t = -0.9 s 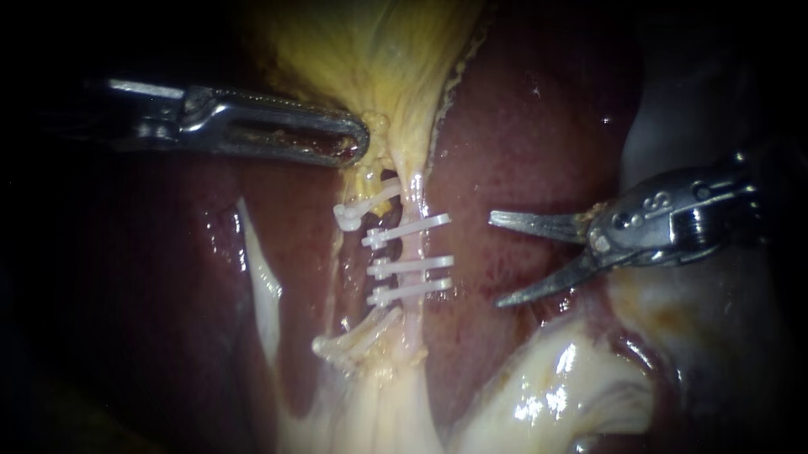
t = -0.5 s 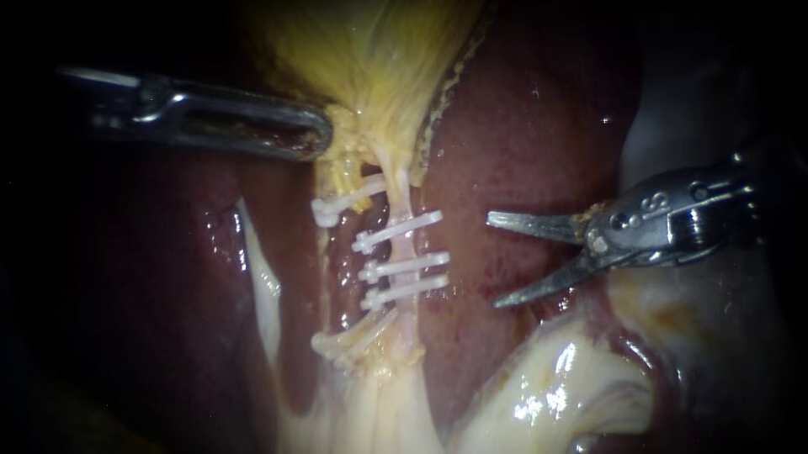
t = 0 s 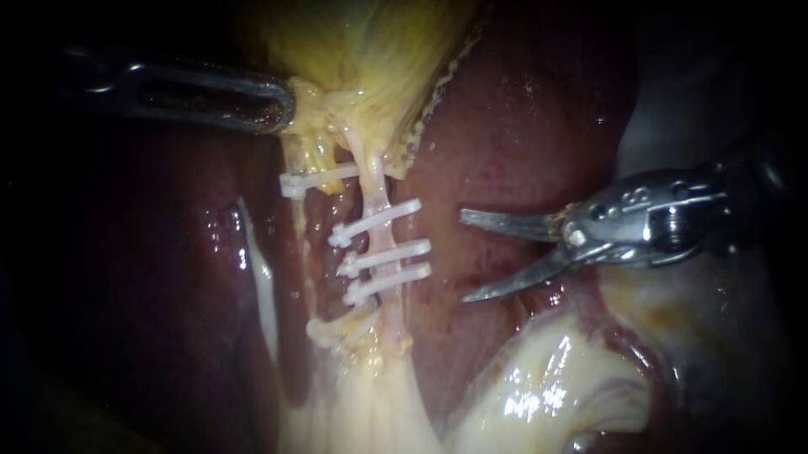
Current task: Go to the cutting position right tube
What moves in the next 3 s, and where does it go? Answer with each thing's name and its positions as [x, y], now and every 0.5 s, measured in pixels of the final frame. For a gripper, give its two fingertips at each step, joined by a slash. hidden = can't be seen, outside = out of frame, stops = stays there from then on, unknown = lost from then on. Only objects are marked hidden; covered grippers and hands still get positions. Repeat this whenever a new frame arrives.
pink tube with three white clips: [384, 246] [384, 247] [384, 247] [379, 247] [363, 246] [348, 245] [338, 245]
right gripper: [460, 214]/[462, 299] [425, 211]/[422, 278] [399, 215]/[393, 267] [383, 225]/[373, 271] [360, 229]/[344, 275] [337, 232]/[314, 279] [323, 235]/[297, 281]

